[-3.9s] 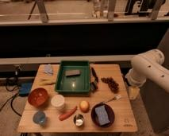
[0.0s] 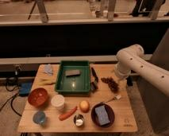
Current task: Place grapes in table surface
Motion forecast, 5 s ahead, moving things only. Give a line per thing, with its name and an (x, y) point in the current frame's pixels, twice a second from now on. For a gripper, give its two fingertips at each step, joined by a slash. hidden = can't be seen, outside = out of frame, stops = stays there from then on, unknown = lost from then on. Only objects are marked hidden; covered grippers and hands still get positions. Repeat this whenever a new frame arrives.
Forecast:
bunch of dark red grapes: (111, 84) (111, 84) (111, 84) (111, 83) (111, 83) (112, 82) (112, 81) (112, 80) (112, 79) (113, 78) (113, 78)
robot's right gripper: (120, 90)/(112, 74) (119, 90)/(111, 74) (117, 89)/(110, 74) (113, 86)/(110, 72) (111, 89)/(109, 75) (112, 90)/(114, 77) (112, 92)/(114, 80) (113, 88)/(114, 83) (115, 84)/(115, 82) (117, 81)/(117, 80) (116, 80)/(116, 79)

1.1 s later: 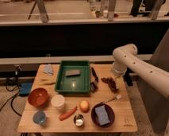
bunch of dark red grapes: (111, 84) (111, 83) (111, 82) (112, 82) (112, 81) (112, 80) (112, 79) (113, 78) (113, 77) (113, 77) (114, 76)
robot's right gripper: (117, 88)/(110, 73) (112, 87)/(110, 73) (111, 89)/(110, 76) (112, 90)/(114, 78) (112, 91)/(114, 81) (113, 87)/(114, 84) (115, 83)/(115, 82) (117, 81)/(117, 79) (116, 80)/(116, 79) (115, 79)/(115, 78) (115, 79)/(115, 78)

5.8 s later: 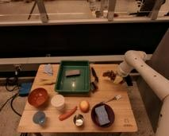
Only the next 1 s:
bunch of dark red grapes: (113, 77) (113, 79) (113, 81)
robot's right gripper: (114, 80)/(114, 79) (114, 82)/(114, 81) (114, 88)/(114, 81)

